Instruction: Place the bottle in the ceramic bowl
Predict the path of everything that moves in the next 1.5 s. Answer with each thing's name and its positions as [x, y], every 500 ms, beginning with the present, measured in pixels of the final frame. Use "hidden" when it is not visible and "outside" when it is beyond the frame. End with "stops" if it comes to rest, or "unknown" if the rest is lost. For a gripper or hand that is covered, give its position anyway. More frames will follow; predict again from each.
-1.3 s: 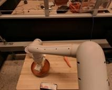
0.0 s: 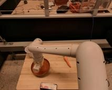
small white bottle: [37, 68] [37, 68] [38, 68] [39, 69]

